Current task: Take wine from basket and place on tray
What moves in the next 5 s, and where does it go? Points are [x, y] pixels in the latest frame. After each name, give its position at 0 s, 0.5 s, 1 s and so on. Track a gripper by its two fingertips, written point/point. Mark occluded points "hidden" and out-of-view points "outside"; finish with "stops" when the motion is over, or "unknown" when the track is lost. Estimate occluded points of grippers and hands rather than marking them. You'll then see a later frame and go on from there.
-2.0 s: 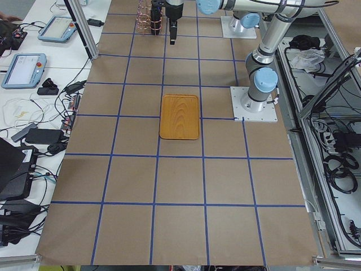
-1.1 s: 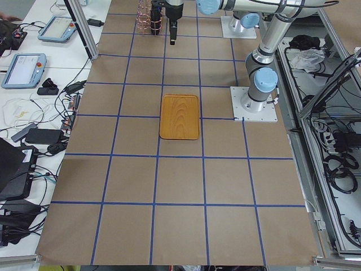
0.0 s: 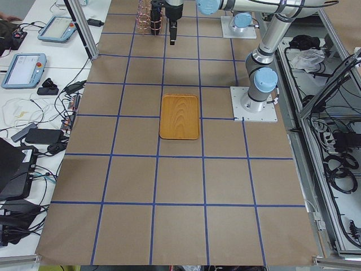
dark wine bottle: [157, 14] [157, 14] [157, 14] [157, 14] [157, 14] hidden hidden hidden hidden [180, 45] [180, 52]
robot's right gripper: outside outside outside outside outside outside outside outside [184, 11]/[185, 7] [181, 31]/[183, 28] [181, 35]/[183, 32]

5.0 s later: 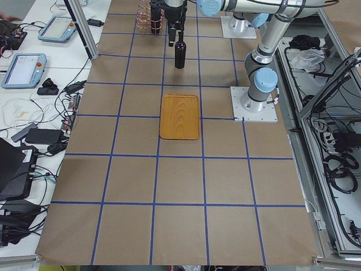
robot's left gripper: [171, 46]/[170, 35] [172, 47]/[171, 35] [173, 45]/[173, 33] [177, 35]/[179, 25] [176, 34]/[179, 24] [176, 38]/[180, 28] [177, 42]/[180, 33] [178, 44]/[181, 36] [180, 43]/[181, 39] [181, 42]/[182, 39] [178, 39]/[180, 36]
robot's right gripper: [181, 35]/[183, 31] [173, 26]/[176, 18] [171, 3]/outside outside outside stops

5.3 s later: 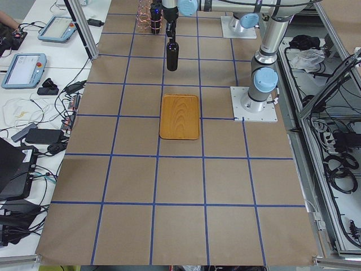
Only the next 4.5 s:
dark wine bottle: [172, 54] [173, 72] [174, 90] [176, 98] [177, 102] stops
robot's left gripper: [172, 43]/[173, 39] [168, 62]/[169, 58] [173, 81]/[174, 76] [174, 90]/[175, 85] [175, 93]/[177, 88] [175, 94]/[177, 89] [175, 91]/[177, 78] [177, 76]/[178, 63] [178, 62]/[178, 50] [177, 50]/[177, 38]

